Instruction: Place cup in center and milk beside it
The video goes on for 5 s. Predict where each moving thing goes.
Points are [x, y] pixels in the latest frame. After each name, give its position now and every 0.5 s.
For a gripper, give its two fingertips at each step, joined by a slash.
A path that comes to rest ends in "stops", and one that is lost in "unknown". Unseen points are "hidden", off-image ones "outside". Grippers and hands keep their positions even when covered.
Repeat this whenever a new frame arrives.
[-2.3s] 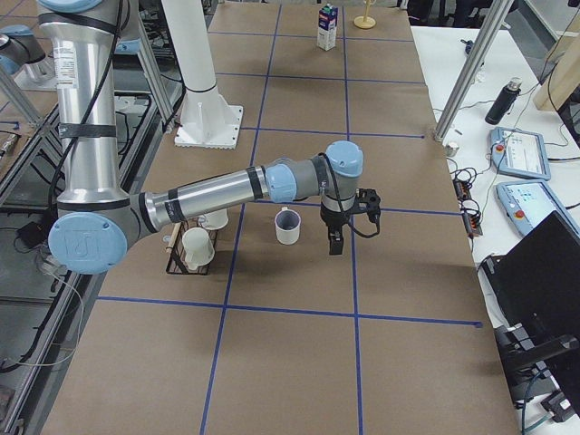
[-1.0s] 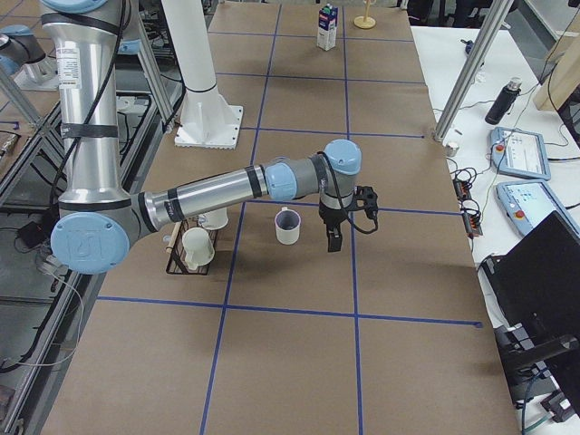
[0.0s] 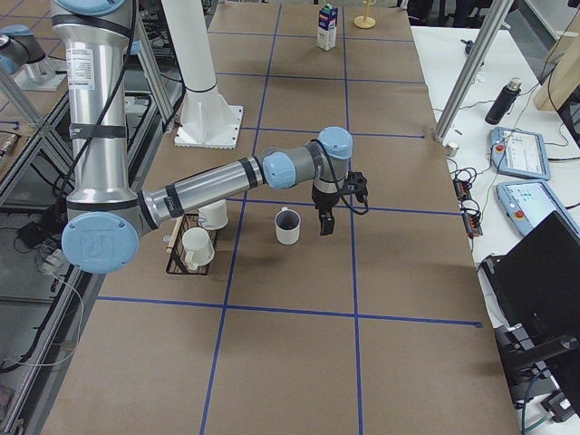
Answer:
white cup with dark interior: [287, 227] [287, 227] [287, 227] [287, 227] [287, 227] [307, 198] [328, 167] [344, 143] [352, 129] [355, 123] [353, 123]
right gripper: [326, 235]/[326, 228] [311, 233]/[311, 226] [302, 237]/[300, 229] [296, 240]/[293, 232] [294, 239]/[292, 234] [313, 207]/[311, 202] [335, 172]/[334, 167] [351, 145]/[350, 141] [359, 131]/[358, 127] [363, 124]/[361, 121] [362, 125]/[359, 121]

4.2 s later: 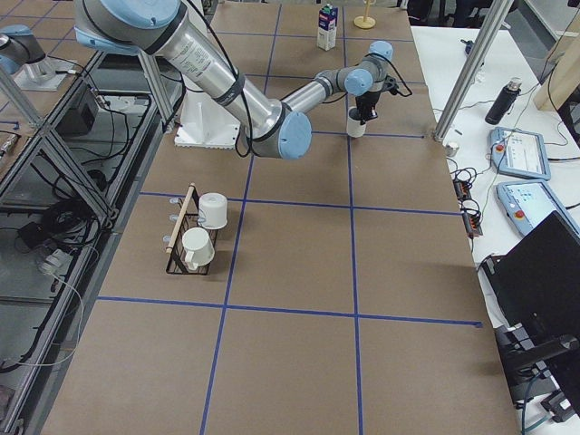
right gripper: [363, 124]/[362, 121] [363, 125]/[360, 121] [362, 125]/[358, 121] [365, 128]/[362, 124] [372, 133]/[371, 128] [375, 143]/[376, 138] [376, 156]/[378, 150] [377, 169]/[380, 163] [374, 193]/[376, 187] [371, 209]/[372, 203] [369, 210]/[370, 203]

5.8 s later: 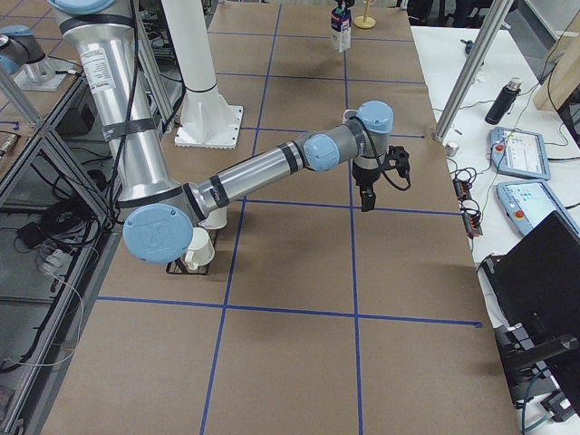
blue and white milk carton: [341, 30] [345, 50] [349, 70] [345, 81] [339, 88] [334, 95] [333, 99] stops
right gripper: [367, 211]/[367, 205] [367, 214]/[367, 207] [366, 217]/[366, 210] [367, 217]/[367, 211] [367, 217]/[367, 211] [368, 218]/[368, 211] [368, 218]/[368, 212] [366, 221]/[366, 214] [363, 227]/[363, 220] [359, 233]/[359, 225] [348, 238]/[348, 231]
left gripper: [343, 12]/[343, 8] [348, 31]/[348, 27] [353, 51]/[353, 46] [350, 61]/[350, 56] [344, 69]/[344, 64] [340, 75]/[340, 71] [339, 79]/[339, 74] [340, 70]/[341, 65] [344, 45]/[344, 40] [348, 20]/[348, 15] outside

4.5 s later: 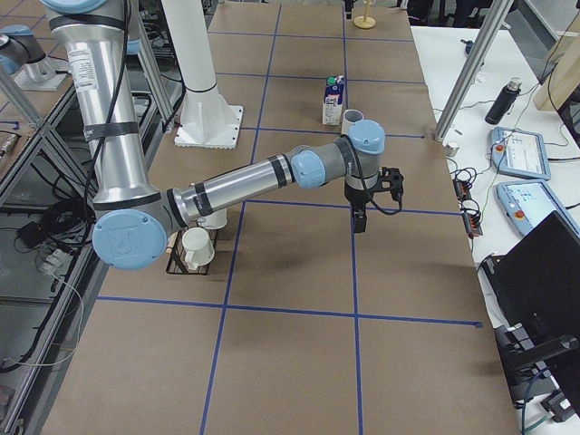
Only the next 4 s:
right gripper: [359, 233]/[359, 226] [348, 238]/[348, 231] [337, 243]/[337, 236] [329, 248]/[329, 241] [330, 251]/[330, 243] [330, 253]/[330, 246] [331, 256]/[331, 248] stops

